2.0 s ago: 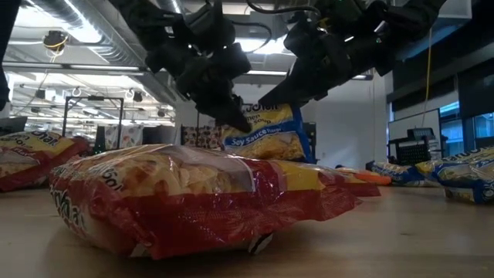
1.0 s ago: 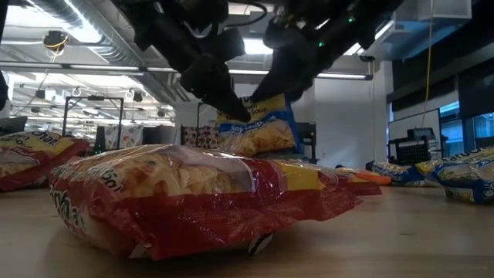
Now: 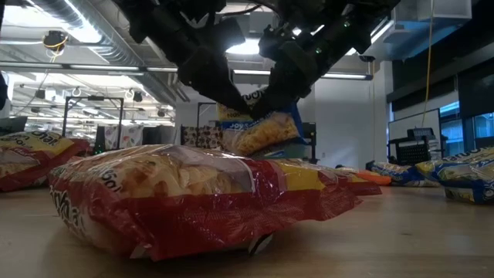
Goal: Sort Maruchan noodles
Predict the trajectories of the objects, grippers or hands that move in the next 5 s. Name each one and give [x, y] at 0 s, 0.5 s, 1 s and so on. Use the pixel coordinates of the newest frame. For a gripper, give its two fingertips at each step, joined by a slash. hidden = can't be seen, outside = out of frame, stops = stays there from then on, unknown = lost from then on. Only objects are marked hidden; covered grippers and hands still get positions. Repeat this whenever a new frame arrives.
blue soy sauce ramen packet: [260, 117] [262, 112] [268, 110] [275, 114] [273, 133] [272, 149] [276, 152] stops
robot's left gripper: [249, 110]/[248, 110] [210, 76]/[207, 73] [176, 97]/[174, 92] [178, 94]/[176, 89] [182, 89]/[179, 84] [182, 89]/[180, 84] [182, 89]/[180, 84] [183, 88]/[180, 82] [183, 88]/[180, 82] [186, 83]/[184, 78] [187, 83]/[184, 77]
robot's right gripper: [251, 117]/[251, 117] [253, 103]/[253, 103] [263, 88]/[263, 88] [267, 112]/[267, 112] [264, 142]/[264, 142] [265, 144]/[265, 144] [262, 138]/[266, 134] [266, 126]/[271, 121] [269, 121]/[276, 118] [267, 115]/[276, 118] [271, 118]/[280, 122]

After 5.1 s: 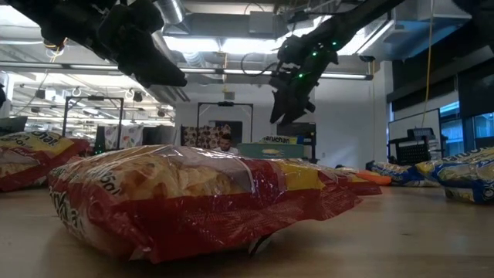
blue soy sauce ramen packet: [278, 152] [278, 152] [278, 152] [277, 151] [267, 149] [254, 150] [251, 151] [253, 152] stops
green basket: [270, 158] [270, 158] [270, 158] [270, 158] [261, 158] [247, 158] stops
robot's left gripper: [187, 82]/[185, 77] [187, 82]/[185, 77] [187, 82]/[185, 77] [187, 82]/[185, 77] [187, 82]/[185, 77] [187, 82]/[185, 77] [187, 82]/[185, 77] [187, 82]/[185, 77] [188, 84]/[186, 78] [203, 84]/[202, 75] [212, 99]/[211, 89]
robot's right gripper: [270, 122]/[279, 126] [270, 128]/[280, 132] [268, 153]/[276, 157] [270, 155]/[270, 155] [255, 136]/[255, 136] [248, 149]/[248, 149] [247, 148]/[246, 143] [248, 123]/[249, 120] [269, 96]/[267, 102] [327, 84]/[321, 90] [337, 77]/[333, 91]

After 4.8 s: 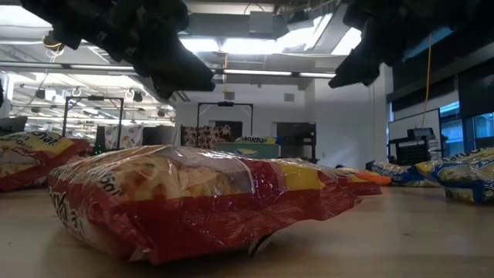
blue soy sauce ramen packet: [468, 175] [468, 175] [468, 176] [465, 178] [438, 175] [369, 142] [339, 127] [314, 112] [307, 107] [296, 111] [273, 103]
red and yellow ramen packet: [321, 179] [321, 179] [321, 179] [321, 179] [321, 179] [291, 171] [283, 174] stops
robot's left gripper: [214, 87]/[213, 78] [213, 115]/[211, 107] [208, 120]/[206, 111] [212, 119]/[210, 112] [216, 118]/[216, 113] [220, 113]/[221, 109] [229, 111]/[234, 100] [238, 89]/[245, 75] [239, 89]/[246, 68] [238, 88]/[246, 63] [235, 90]/[241, 64]
robot's right gripper: [335, 74]/[331, 85] [362, 91]/[355, 112] [452, 144]/[448, 155] [451, 167]/[446, 181] [411, 163]/[410, 164] [348, 120]/[348, 120] [328, 108]/[328, 108] [306, 89]/[306, 89] [302, 86]/[302, 86] [293, 89]/[293, 89] [270, 86]/[270, 86]

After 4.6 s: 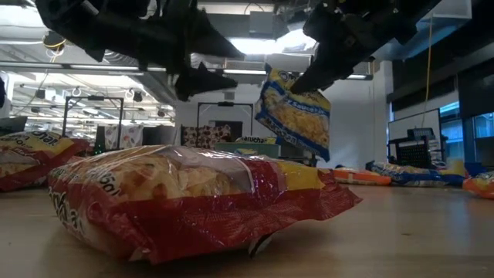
blue soy sauce ramen packet: [293, 112] [268, 101] [242, 90] [227, 82] [229, 79] [229, 77] [230, 74] [230, 70] [230, 66] [229, 67] [229, 70]
robot's left gripper: [238, 83]/[245, 56] [235, 90]/[241, 64] [232, 96]/[240, 72] [235, 105]/[240, 92] [239, 96]/[240, 89] [238, 95]/[240, 89] [238, 92]/[238, 87] [239, 86]/[239, 81] [239, 85]/[239, 79] [239, 85]/[239, 80] [236, 92]/[236, 88]
robot's right gripper: [290, 90]/[290, 90] [265, 87]/[265, 87] [248, 64]/[248, 64] [231, 58]/[231, 58] [229, 53]/[230, 56] [263, 39]/[262, 55] [273, 38]/[267, 56] [269, 33]/[264, 51] [261, 21]/[259, 49] [239, 52]/[239, 80] [229, 67]/[230, 86]

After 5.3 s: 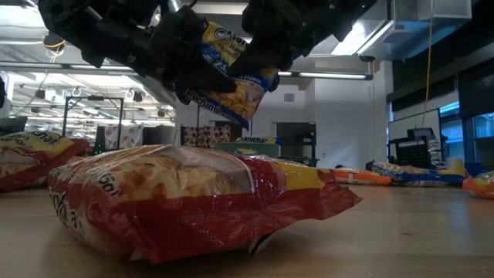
blue soy sauce ramen packet: [228, 74] [227, 77] [231, 77] [246, 77] [263, 80] [259, 103] [256, 132] [256, 142] [256, 148] stops
robot's left gripper: [236, 93]/[236, 88] [235, 95]/[235, 89] [224, 100]/[225, 89] [185, 104]/[184, 94] [184, 103]/[183, 94] [187, 98]/[187, 88] [187, 97]/[188, 88] [188, 97]/[188, 87] [188, 96]/[188, 87] [188, 97]/[188, 87] [190, 94]/[191, 83]
robot's right gripper: [228, 76]/[229, 89] [228, 81]/[228, 87] [228, 85]/[229, 90] [249, 76]/[250, 80] [260, 81]/[262, 82] [255, 105]/[257, 106] [254, 140]/[256, 141] [256, 148]/[258, 148] [251, 148]/[258, 147] [249, 138]/[258, 138] [277, 99]/[281, 108]

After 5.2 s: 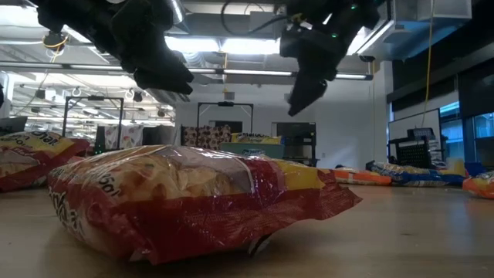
blue soy sauce ramen packet: [414, 175] [414, 175] [414, 175] [414, 175] [414, 175] [414, 175] [414, 175] [426, 176] [404, 177] [372, 176] [342, 171]
robot's left gripper: [192, 91]/[193, 80] [195, 89]/[197, 78] [200, 105]/[203, 98] [207, 119]/[210, 113] [207, 119]/[210, 112] [207, 119]/[210, 113] [207, 119]/[209, 113] [207, 119]/[210, 112] [211, 114]/[214, 107] [214, 109]/[217, 101] [217, 104]/[221, 94]
robot's right gripper: [290, 105]/[291, 115] [332, 130]/[332, 129] [371, 132]/[376, 129] [395, 143]/[403, 141] [401, 141]/[408, 140] [393, 143]/[406, 140] [393, 169]/[411, 169] [409, 172]/[426, 173] [395, 164]/[407, 173] [352, 158]/[360, 174] [285, 126]/[289, 148]

